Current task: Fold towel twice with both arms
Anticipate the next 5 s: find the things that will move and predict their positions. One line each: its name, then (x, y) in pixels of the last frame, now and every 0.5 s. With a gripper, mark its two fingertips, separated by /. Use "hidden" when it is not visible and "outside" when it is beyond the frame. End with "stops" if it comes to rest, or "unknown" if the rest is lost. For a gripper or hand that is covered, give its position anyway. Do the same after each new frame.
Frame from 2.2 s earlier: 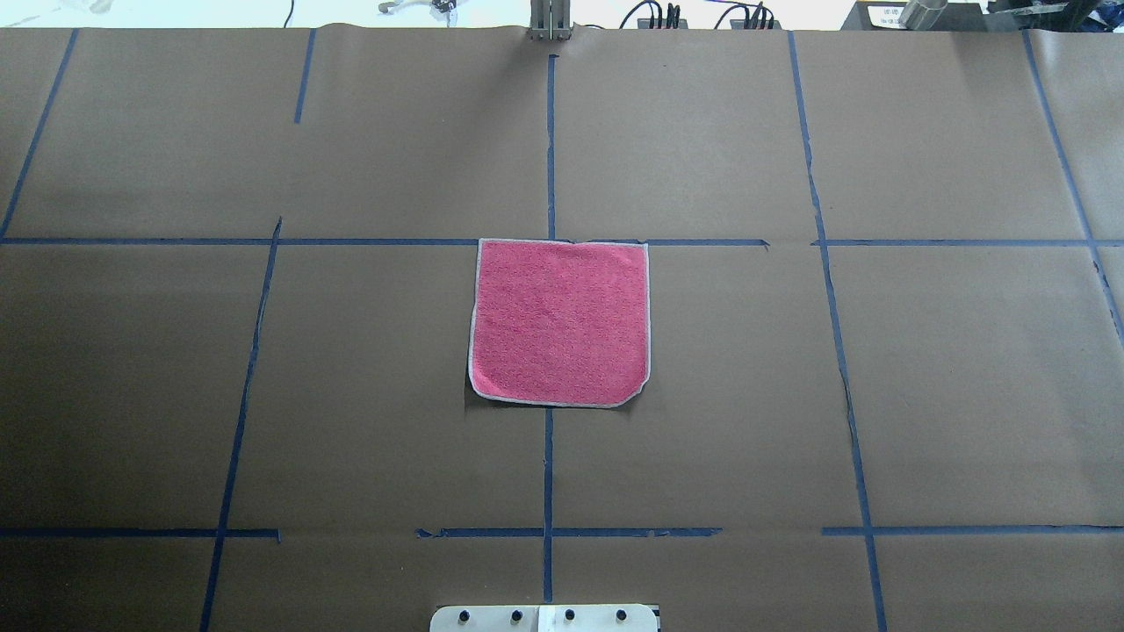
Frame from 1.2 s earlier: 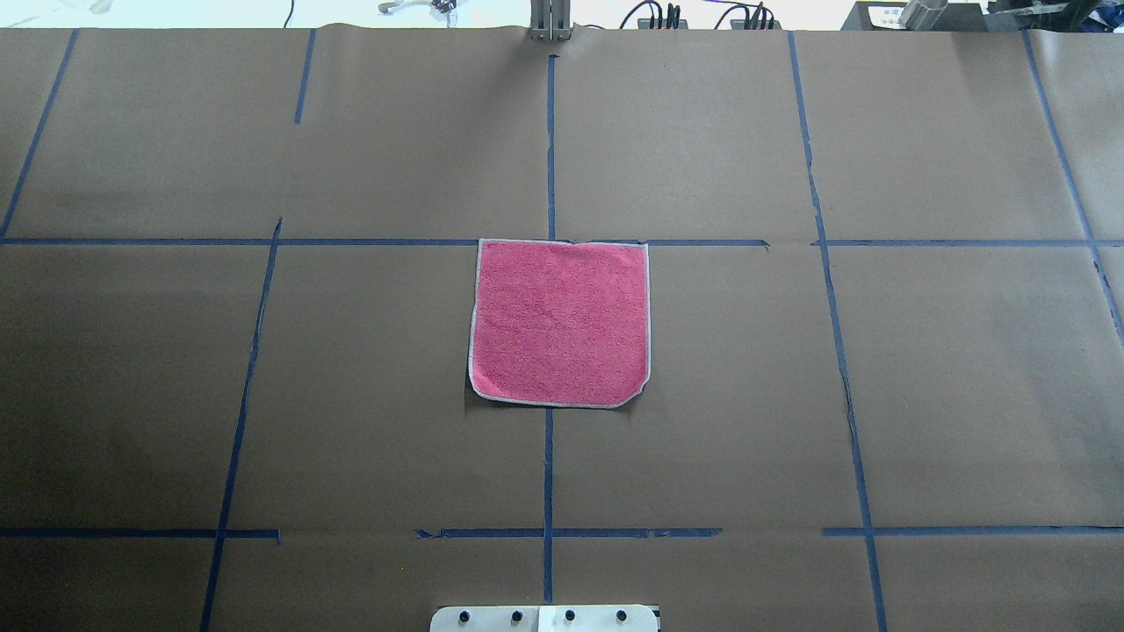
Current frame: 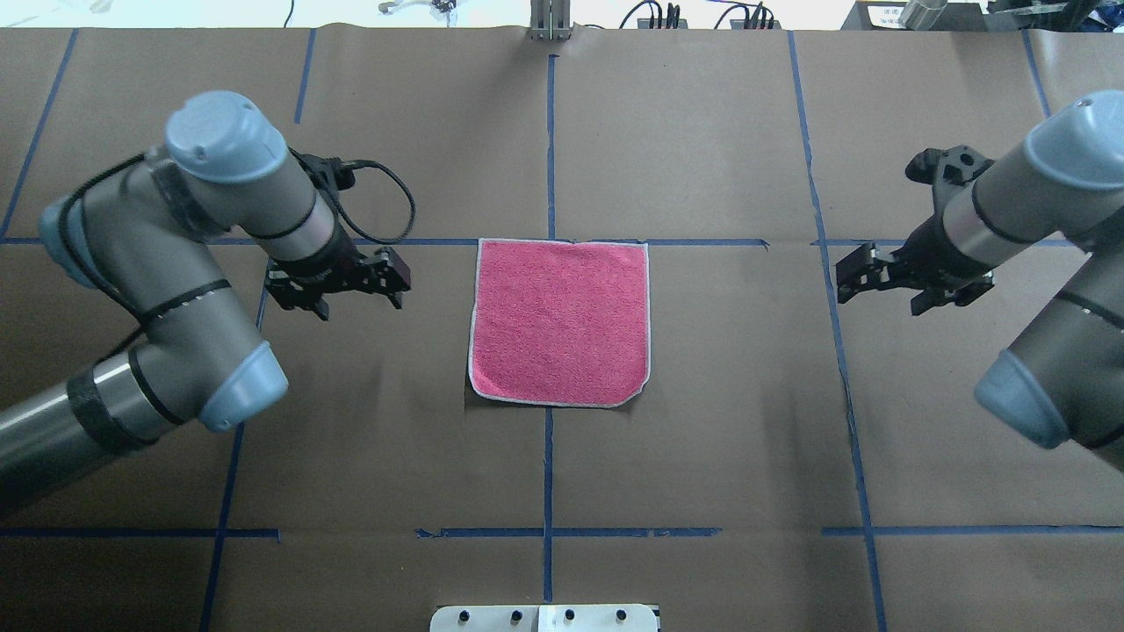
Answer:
robot's left gripper: (329, 315)/(396, 305) (418, 375)/(484, 354) (450, 398)/(515, 372) (447, 400)/(515, 382) (441, 394)/(507, 377) (435, 388)/(501, 372) (429, 390)/(494, 375) (430, 396)/(493, 380) (436, 396)/(497, 381) (448, 394)/(493, 384) (466, 391)/(483, 387)
robot's right gripper: (841, 300)/(909, 310) (734, 361)/(804, 376) (680, 377)/(751, 393) (655, 373)/(725, 385) (642, 368)/(710, 379) (623, 358)/(688, 373) (616, 362)/(680, 378) stops

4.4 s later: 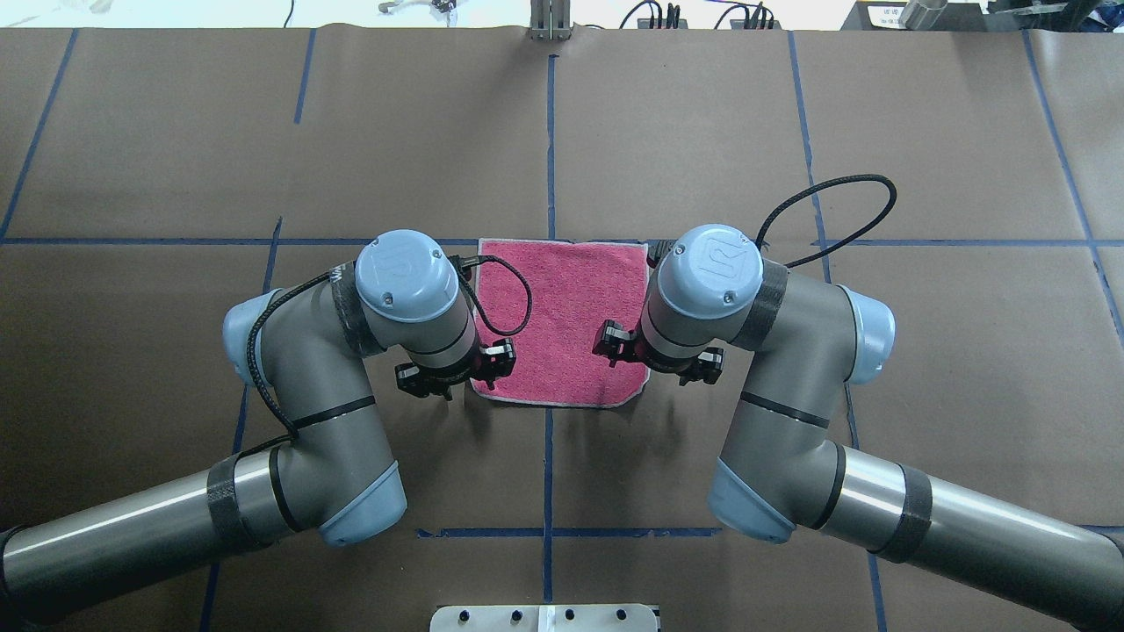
robot's left gripper: (445, 395)/(493, 383) (465, 391)/(484, 387) (470, 391)/(480, 388) (476, 390)/(476, 390) stops
robot's right gripper: (615, 362)/(679, 379) (614, 361)/(678, 377) (614, 360)/(678, 376) (613, 361)/(677, 378) (617, 372)/(679, 393) (619, 379)/(674, 399) (624, 382)/(665, 398) (633, 388)/(652, 395) (633, 391)/(650, 398) (639, 396)/(642, 397) (641, 398)/(641, 398)

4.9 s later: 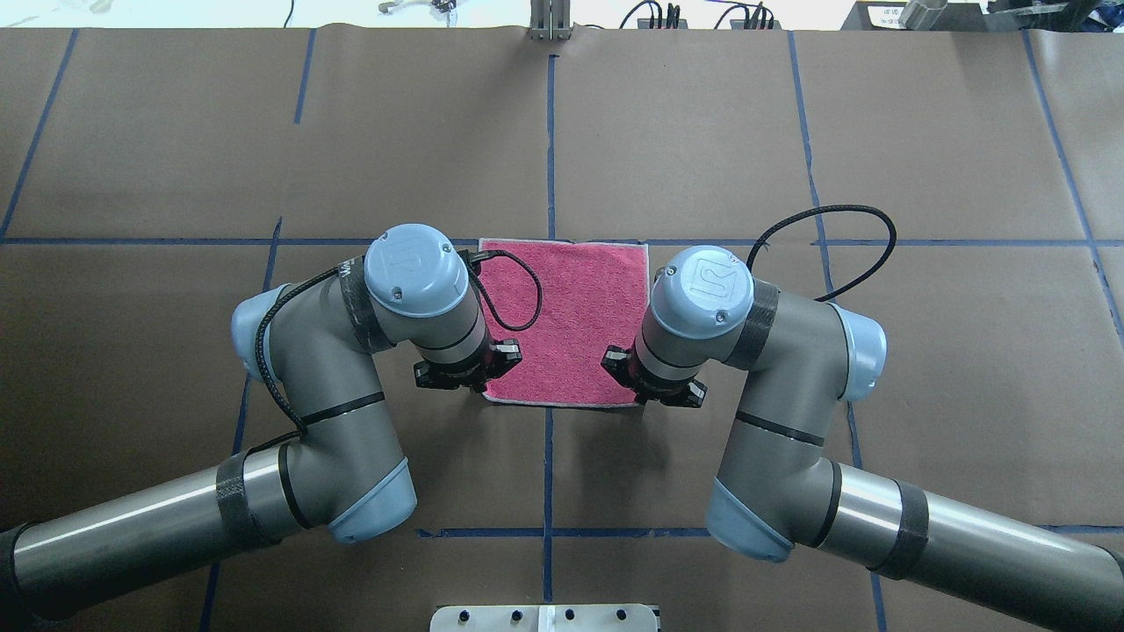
pink and grey towel: (560, 323) (562, 321) (562, 311) (562, 303) (562, 297) (562, 290) (562, 287) (562, 283) stops
robot's left gripper: (480, 386)/(481, 386) (481, 377)/(481, 377) (481, 357)/(481, 357) (478, 333)/(479, 333) (481, 322)/(482, 322) (480, 305)/(481, 304) (489, 288)/(490, 288) (482, 275)/(483, 275) (482, 264)/(482, 264) (484, 263)/(489, 261) (462, 261)/(507, 242)
robot's right gripper: (641, 398)/(642, 398) (640, 392)/(640, 393) (643, 370)/(644, 370) (641, 349)/(642, 349) (639, 331)/(640, 331) (649, 314)/(649, 314) (653, 302)/(654, 302) (639, 280)/(640, 280) (648, 264)/(649, 264) (648, 262)/(652, 264) (644, 236)/(687, 255)

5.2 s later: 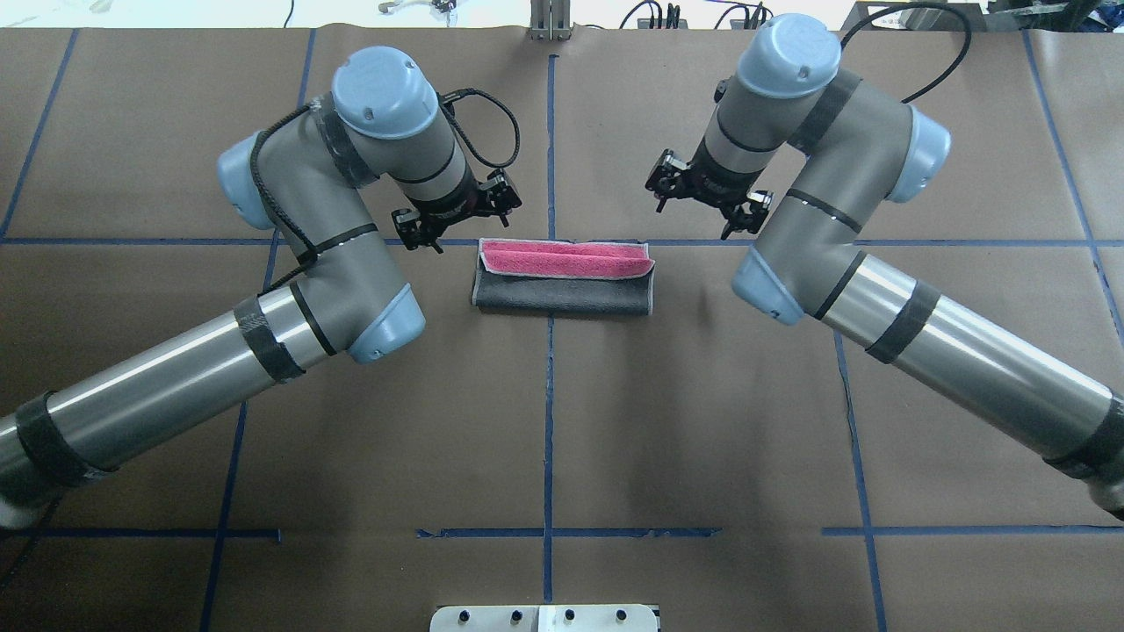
robot's left gripper: (441, 248)/(500, 225) (384, 235)/(446, 218) (395, 263)/(452, 255) (432, 307)/(482, 303) (456, 309)/(487, 306) (462, 300)/(492, 293) (467, 295)/(493, 286) (468, 299)/(494, 289) (469, 304)/(494, 294) (477, 305)/(490, 300) (483, 301)/(484, 301)
robot's right gripper: (663, 211)/(720, 235) (744, 188)/(805, 208) (777, 197)/(838, 212) (784, 203)/(845, 216) stops

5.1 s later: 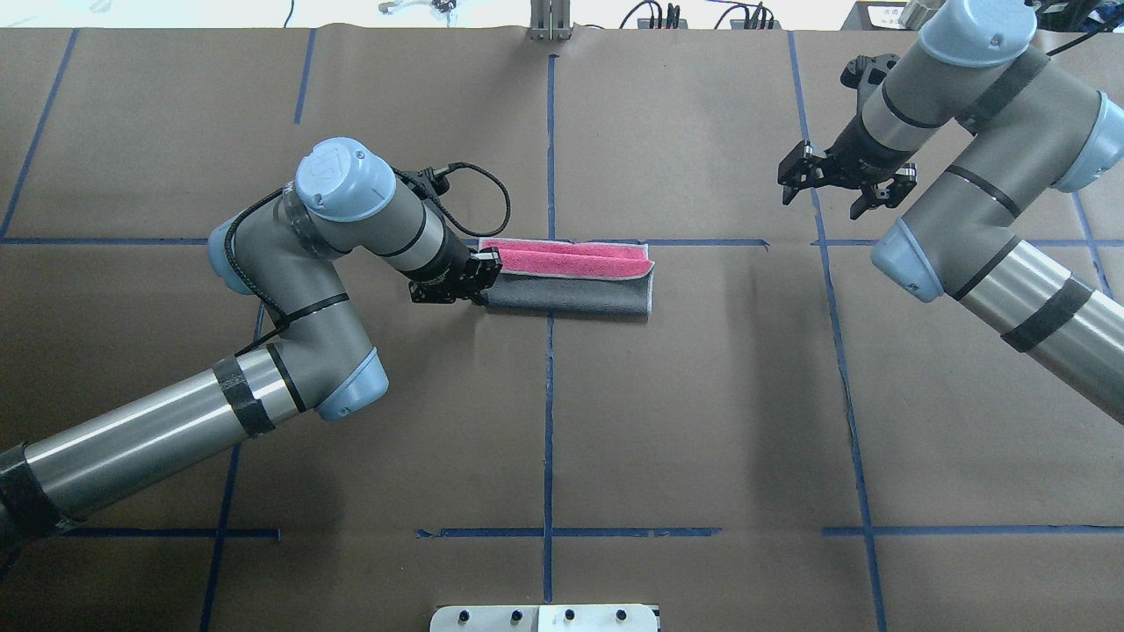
pink and grey towel: (565, 277) (576, 277) (593, 276) (603, 277) (611, 277) stops
robot's left gripper: (483, 300)/(484, 300) (510, 277)/(511, 276) (545, 261)/(547, 261) (582, 257)/(583, 256) (615, 264)/(616, 264) (640, 267)/(642, 267) (651, 276)/(652, 276) (650, 284)/(667, 285) (596, 256)/(664, 258) (433, 186)/(500, 189) (190, 127)/(254, 136)
robot's right gripper: (786, 202)/(847, 215) (790, 202)/(852, 215) (794, 202)/(856, 215) (813, 200)/(875, 212) (871, 208)/(933, 212) (898, 213)/(961, 215) (906, 219)/(970, 222) (908, 219)/(972, 222) (906, 211)/(970, 215) (924, 176)/(989, 177) (1035, 145)/(1105, 135)

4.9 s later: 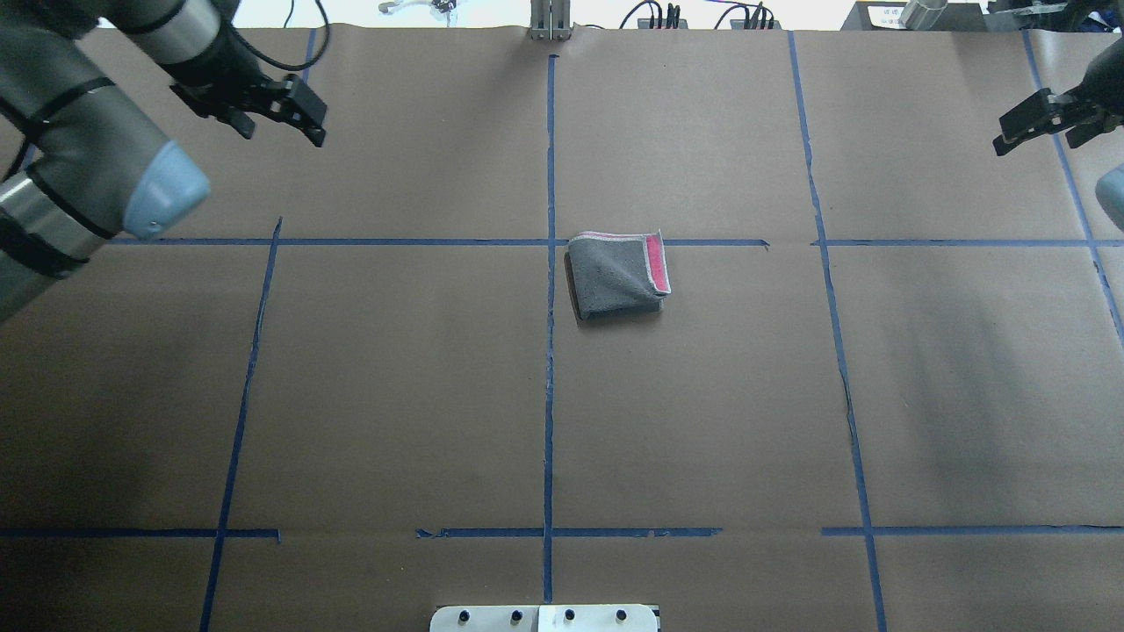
robot's left gripper: (241, 134)/(306, 142) (32, 121)/(98, 133) outside outside outside outside outside outside outside stops
robot's right gripper: (1005, 149)/(1073, 141) (1103, 150)/outside (1122, 174)/outside outside outside outside outside outside outside outside outside

